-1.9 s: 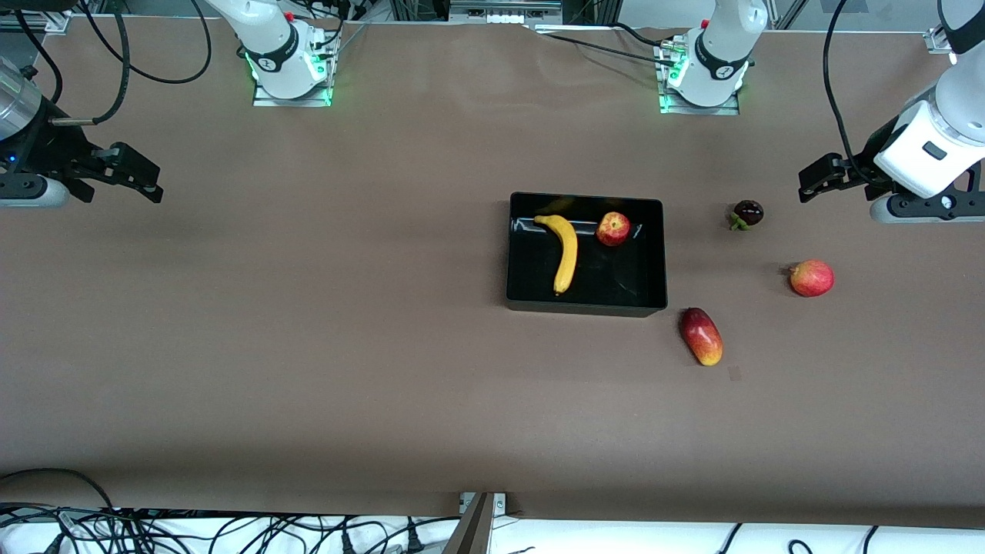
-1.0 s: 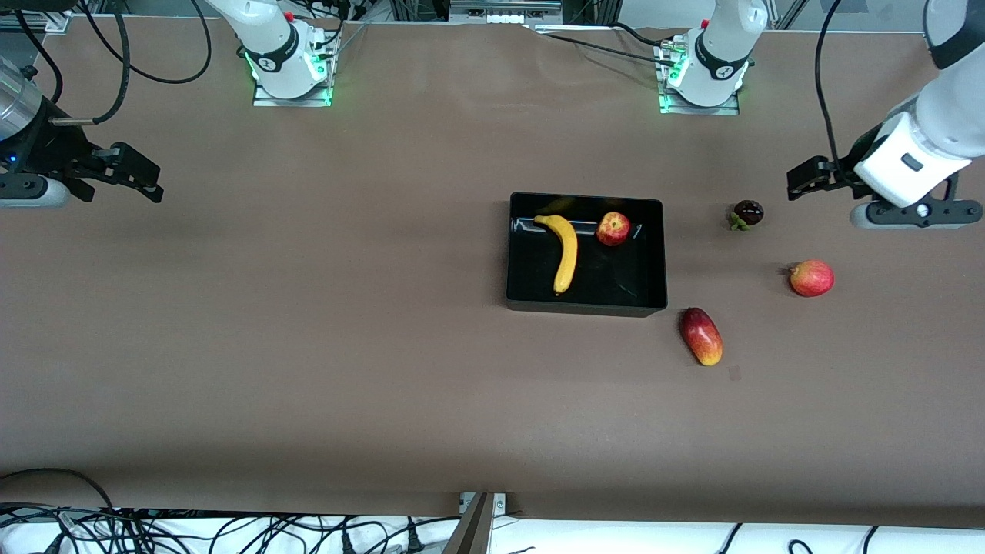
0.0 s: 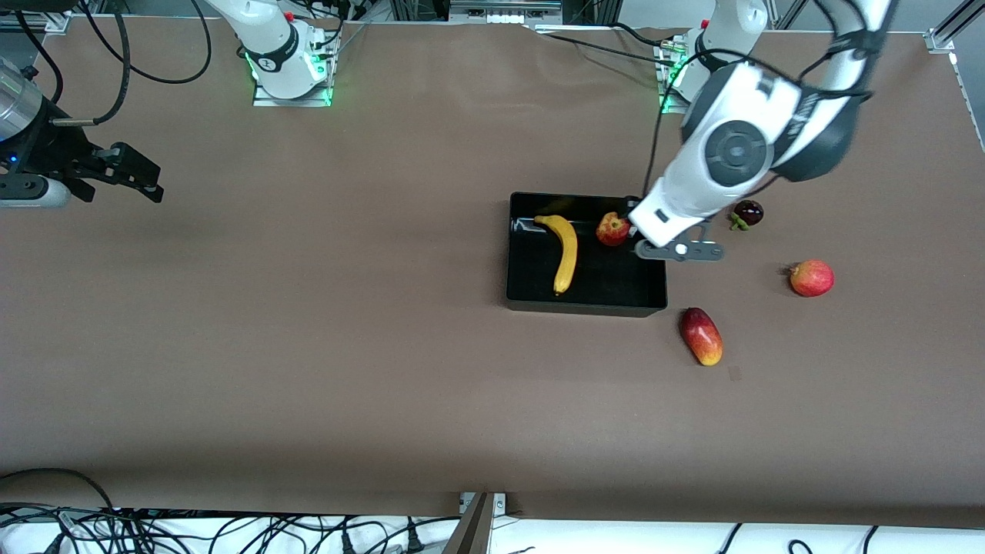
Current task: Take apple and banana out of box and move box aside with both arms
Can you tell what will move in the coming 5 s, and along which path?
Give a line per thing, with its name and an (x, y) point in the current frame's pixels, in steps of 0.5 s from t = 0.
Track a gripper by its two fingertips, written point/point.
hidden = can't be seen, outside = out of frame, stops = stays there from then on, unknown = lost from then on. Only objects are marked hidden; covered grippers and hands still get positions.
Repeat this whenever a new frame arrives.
small red-yellow apple: (613, 229) (613, 229) (613, 229) hidden hidden hidden hidden (714, 252) stops
robot's left gripper: (629, 218)/(677, 220) (596, 222)/(637, 223) (592, 230)/(631, 231) (593, 234)/(622, 235) (605, 235)/(634, 234) (676, 245)/(707, 248) (709, 257)/(737, 262) (695, 255)/(729, 262) (691, 260)/(734, 269) (627, 244)/(671, 253) (558, 240)/(600, 244)

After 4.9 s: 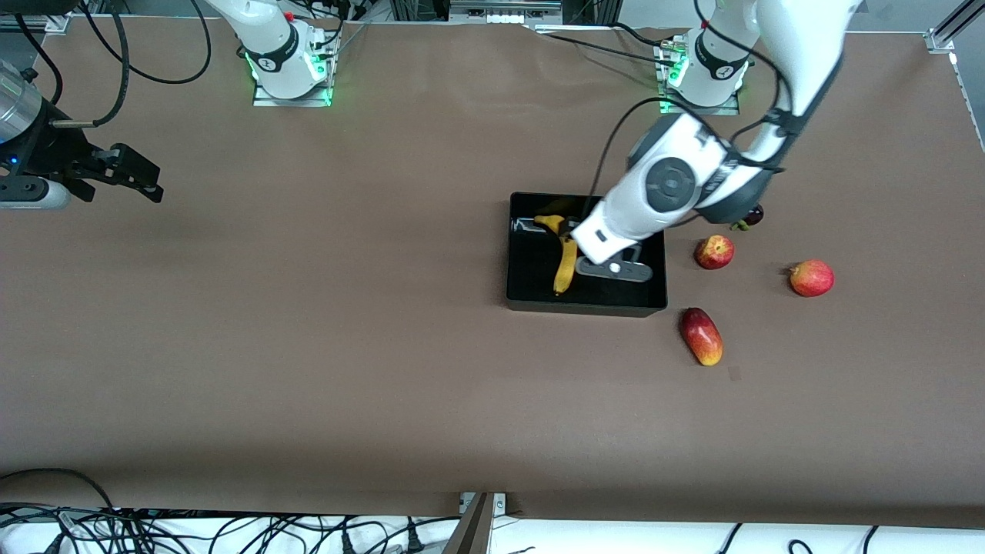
yellow banana: (563, 249) (563, 249) (563, 249) (563, 253) (573, 258) (589, 261) (678, 274) (754, 305) (764, 322) stops
robot's left gripper: (569, 238)/(611, 244) (555, 252)/(595, 254) (547, 257)/(583, 260) (559, 262)/(573, 262) (570, 272)/(585, 272) (589, 269)/(606, 269) (673, 286)/(690, 289) (763, 312)/(780, 317) (762, 334)/(777, 339) (751, 329)/(782, 341) (762, 326)/(806, 343)
robot's right gripper: (94, 196)/(157, 197) (95, 196)/(157, 197) (95, 196)/(157, 197) (94, 196)/(156, 197) (94, 196)/(156, 197) (94, 196)/(156, 197) (95, 196)/(158, 197) (122, 213)/(183, 211) (184, 235)/(240, 229) (337, 262)/(386, 260) (456, 260)/(500, 261)

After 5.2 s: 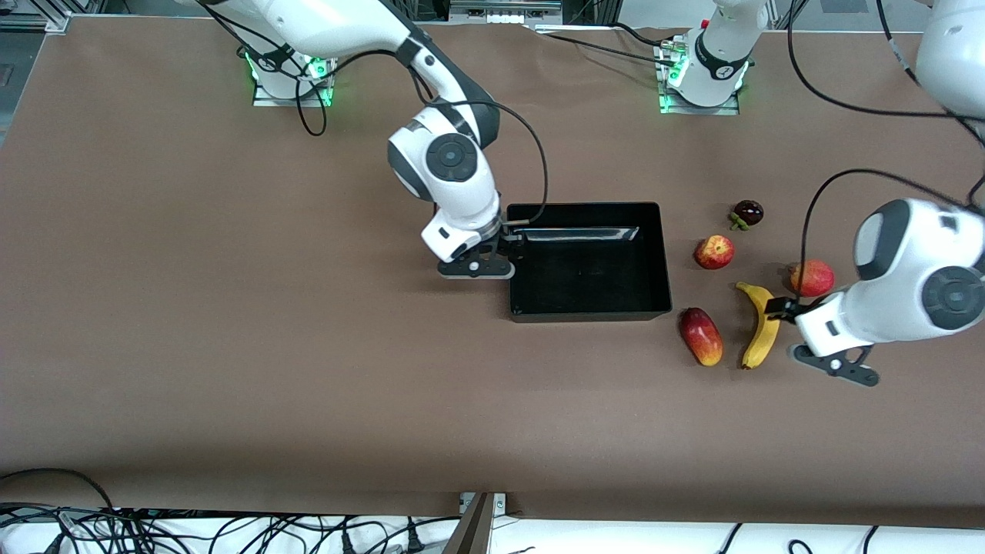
black plastic box: (588, 262) (586, 262) (569, 270) (490, 290) (356, 301) (301, 291) (288, 278) (292, 264) stops
robot's left gripper: (771, 316)/(818, 332) (789, 273)/(842, 294) (789, 243)/(846, 263) (806, 233)/(868, 240) (803, 224)/(864, 222) (806, 214)/(866, 213) (804, 213)/(864, 212) (803, 206)/(863, 206) stops
robot's right gripper: (470, 261)/(513, 261) (486, 263)/(512, 263) (493, 269)/(495, 269) (401, 292)/(403, 292) (271, 309)/(273, 309) (220, 290)/(222, 290) (221, 275)/(223, 275) (223, 269)/(224, 269) (223, 268)/(225, 268) (224, 269)/(226, 269) (199, 283)/(223, 281)

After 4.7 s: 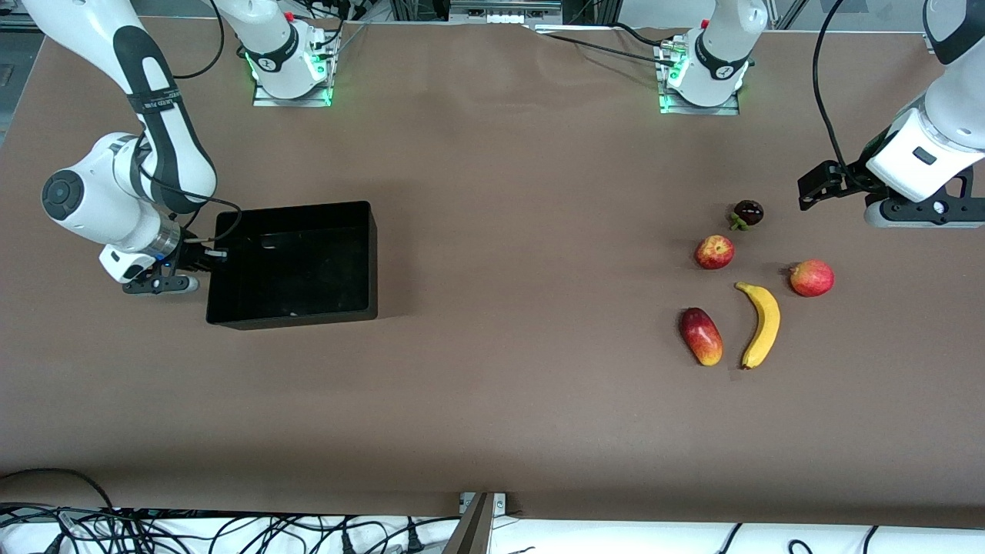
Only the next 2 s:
robot's right gripper: (219, 271)/(226, 271) (181, 285)/(218, 281) (133, 245)/(185, 242) (85, 192)/(147, 186) (79, 192)/(142, 186)

